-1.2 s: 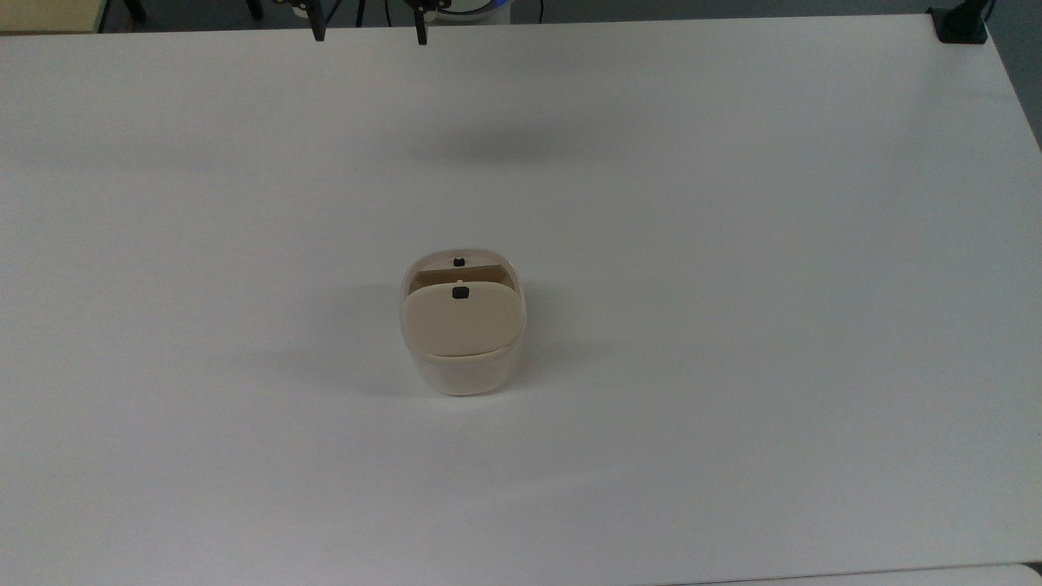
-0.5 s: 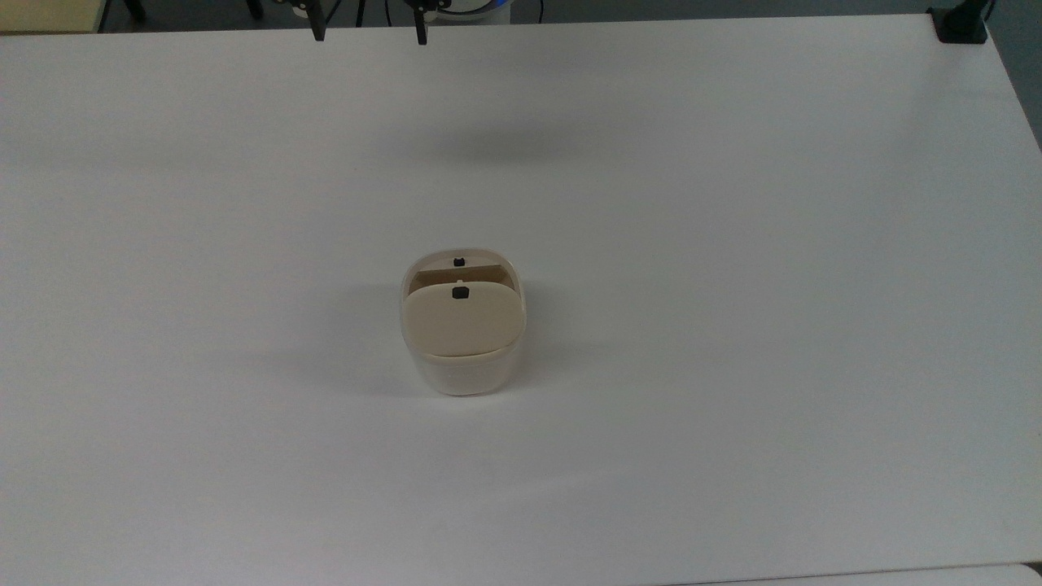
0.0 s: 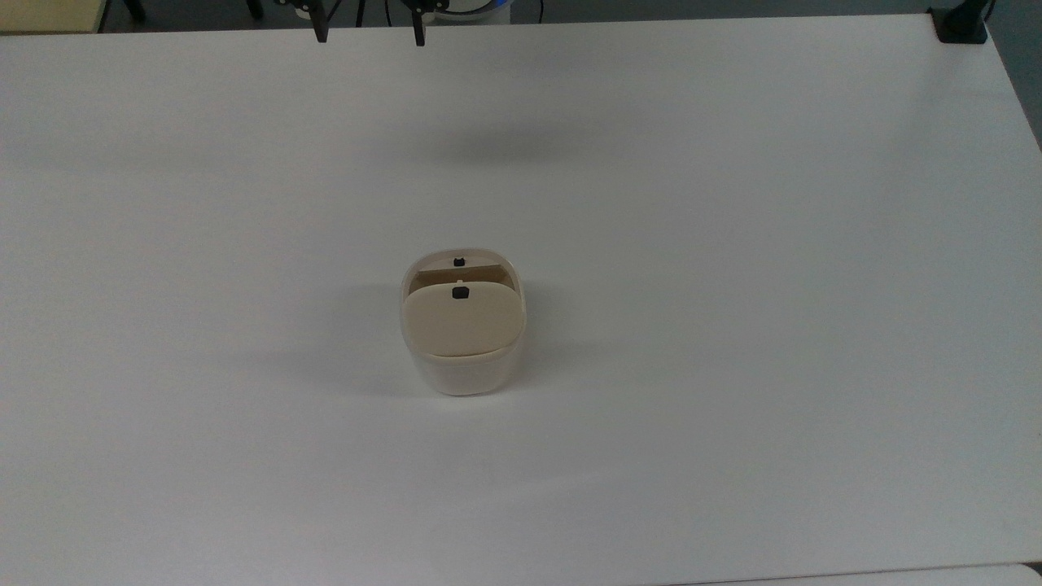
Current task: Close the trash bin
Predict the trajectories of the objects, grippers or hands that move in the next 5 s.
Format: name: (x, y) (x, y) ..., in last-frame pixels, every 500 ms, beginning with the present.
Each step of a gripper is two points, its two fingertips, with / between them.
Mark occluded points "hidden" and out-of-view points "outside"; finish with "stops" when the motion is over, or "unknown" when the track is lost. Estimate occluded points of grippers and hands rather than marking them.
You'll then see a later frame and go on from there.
gripper: (330, 42)/(419, 46) (363, 54)/(389, 54) (373, 77)/(374, 77) (376, 134)/(377, 134) (405, 221)/(407, 221) (446, 290)/(447, 290) (451, 318)/(452, 318) (454, 303)/(455, 303) (454, 285)/(455, 285) (455, 290)/(456, 290) (443, 247)/(444, 247)

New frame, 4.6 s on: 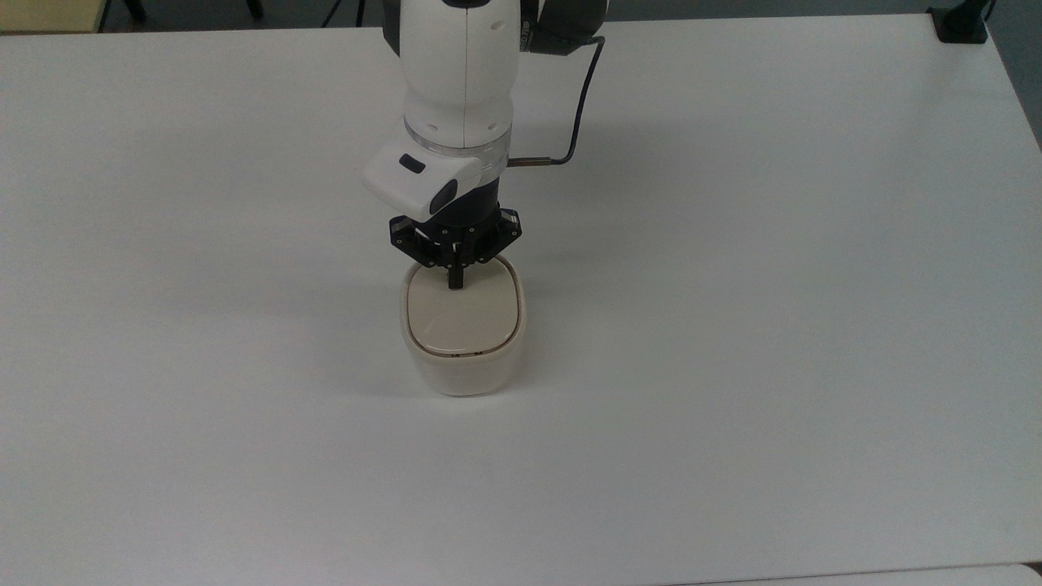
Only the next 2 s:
gripper: (455, 289)/(456, 289) (432, 210)/(433, 210) (385, 115)/(386, 115) (363, 61)/(367, 61) (334, 51)/(392, 57)

